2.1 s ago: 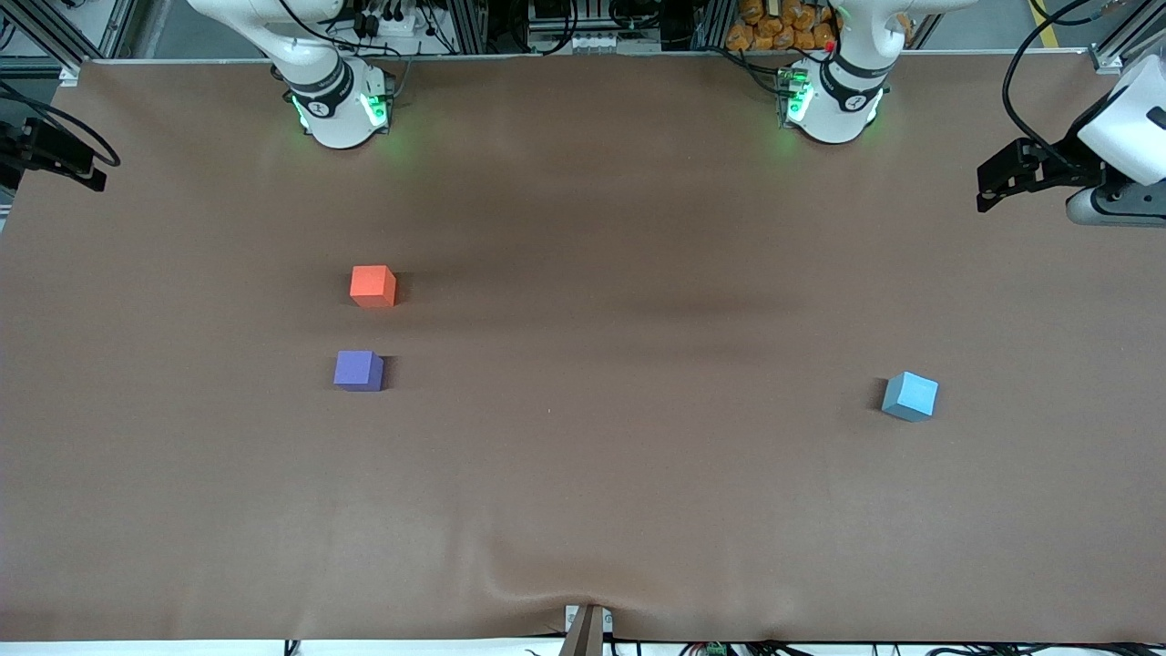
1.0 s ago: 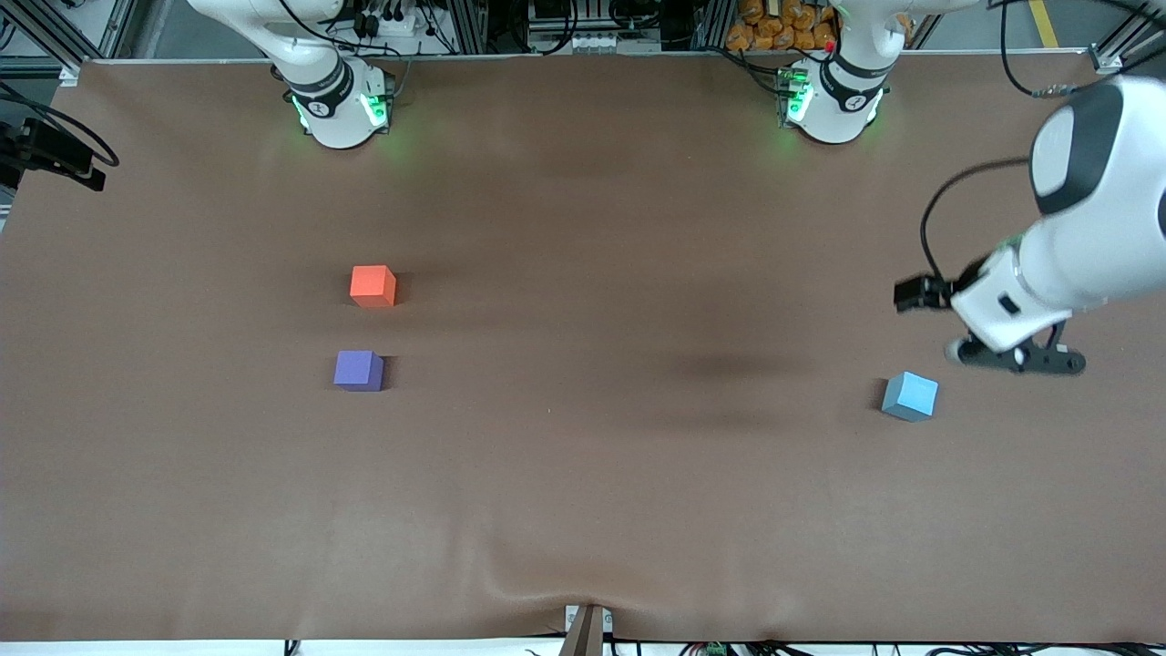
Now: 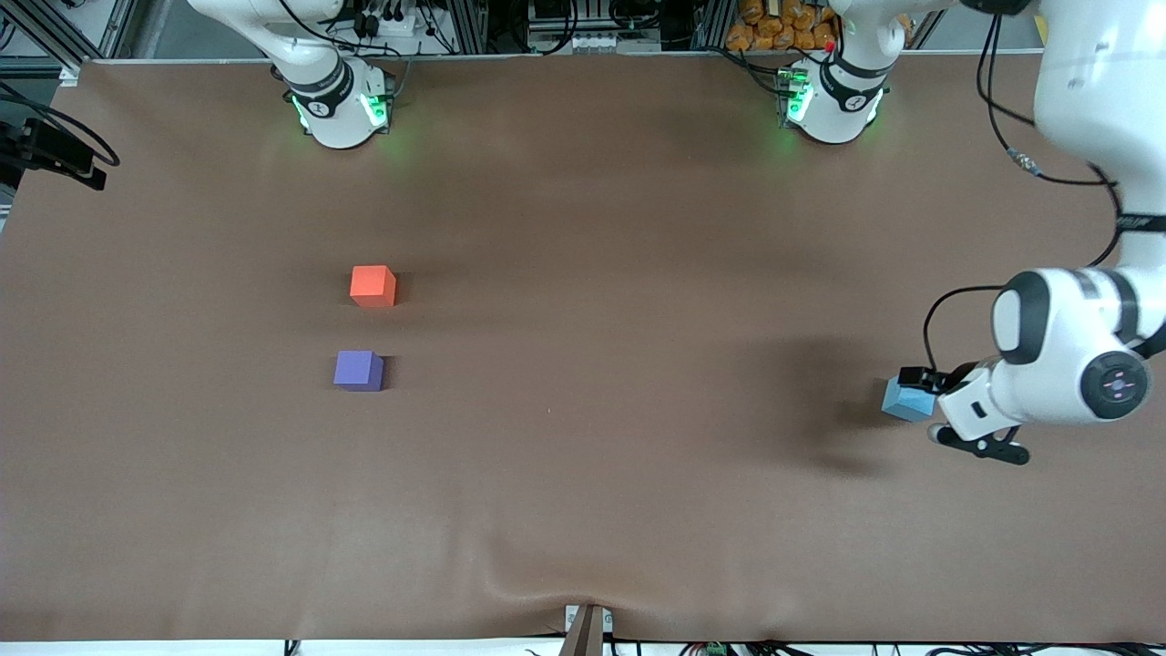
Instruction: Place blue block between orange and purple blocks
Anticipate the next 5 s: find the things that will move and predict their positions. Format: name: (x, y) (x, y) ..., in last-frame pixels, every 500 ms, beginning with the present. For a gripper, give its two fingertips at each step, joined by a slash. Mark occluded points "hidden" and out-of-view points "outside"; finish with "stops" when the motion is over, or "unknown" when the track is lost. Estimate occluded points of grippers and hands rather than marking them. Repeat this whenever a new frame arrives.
light blue block: (909, 395) (909, 395) (907, 395) (834, 392) hidden hidden hidden (578, 310) stops
robot's left gripper: (904, 383)/(956, 397) (880, 390)/(927, 403) (890, 393)/(919, 403) (815, 384)/(845, 392) (653, 321)/(681, 327) (571, 303)/(598, 307) (554, 314)/(601, 320) (651, 368)/(712, 367) (799, 380)/(866, 380) (895, 348)/(967, 344) (923, 282)/(996, 273)
robot's right gripper: (23, 180)/(102, 183) (23, 180)/(102, 183) (23, 180)/(101, 183) (22, 180)/(101, 183) (21, 181)/(100, 184) (40, 196)/(115, 198) (138, 259)/(205, 253) (252, 292)/(304, 285) (399, 283)/(453, 289) (523, 284)/(573, 292) (556, 300)/(602, 305)

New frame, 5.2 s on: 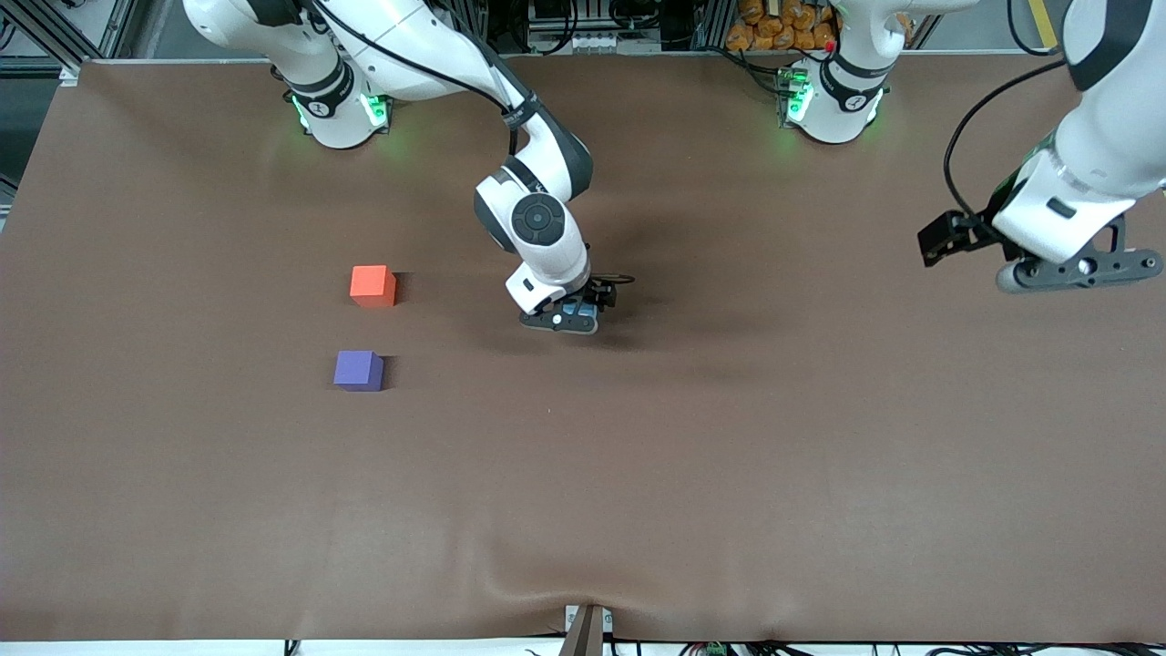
light blue block: (578, 310) (525, 327) (411, 321) (343, 318) (346, 322) (354, 326) (362, 328) stops
robot's left gripper: (929, 259)/(1003, 253) (952, 241)/(1030, 240) (961, 215)/(1043, 220) (999, 190)/(1081, 196) (1003, 198)/(1085, 203) (998, 209)/(1078, 214) (1003, 213)/(1085, 218) (1023, 214)/(1105, 216) (1027, 214)/(1109, 216) (1012, 228)/(1091, 231) (1008, 229)/(1087, 232)
robot's right gripper: (560, 303)/(601, 307) (521, 313)/(550, 315) (361, 311)/(388, 310) (330, 311)/(354, 309) (328, 316)/(352, 315) (337, 319)/(360, 318) (345, 323)/(368, 322) (352, 324)/(375, 323) (344, 320)/(384, 319) (288, 328)/(337, 325) (182, 311)/(245, 302)

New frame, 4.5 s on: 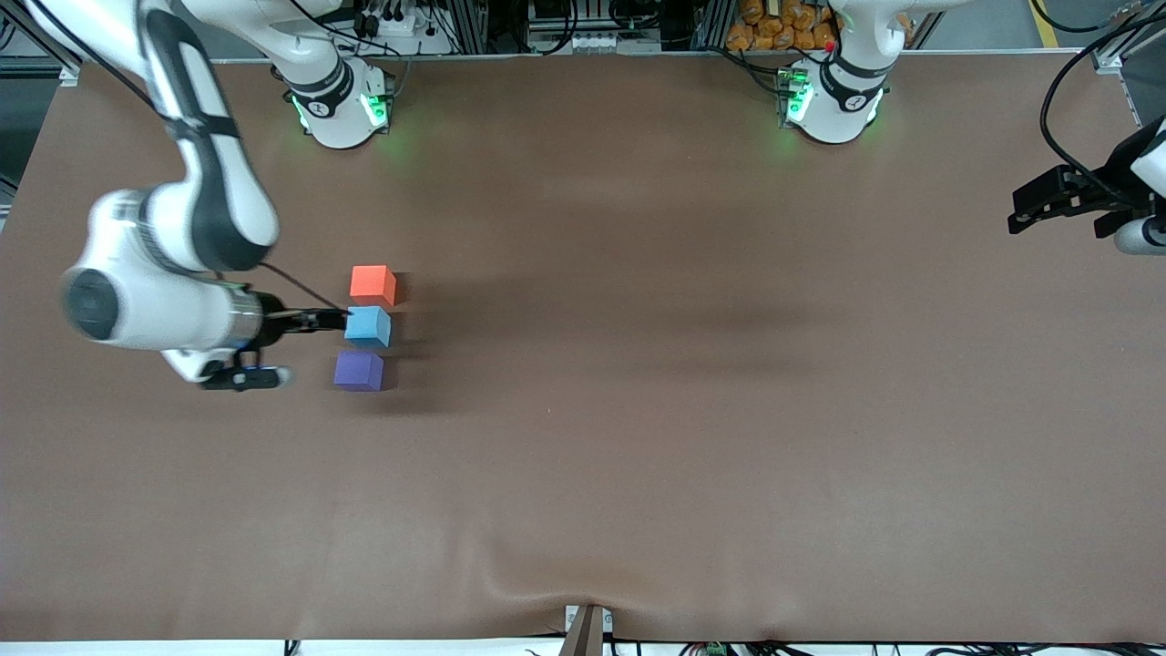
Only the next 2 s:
robot's left gripper: (1013, 228)/(1092, 230) (1008, 229)/(1087, 232) (1002, 231)/(1081, 235) (994, 231)/(1072, 236) (986, 231)/(1064, 237)
robot's right gripper: (293, 326)/(342, 323) (189, 314)/(252, 305) (101, 248)/(175, 241) (78, 206)/(153, 207) (79, 206)/(153, 209)

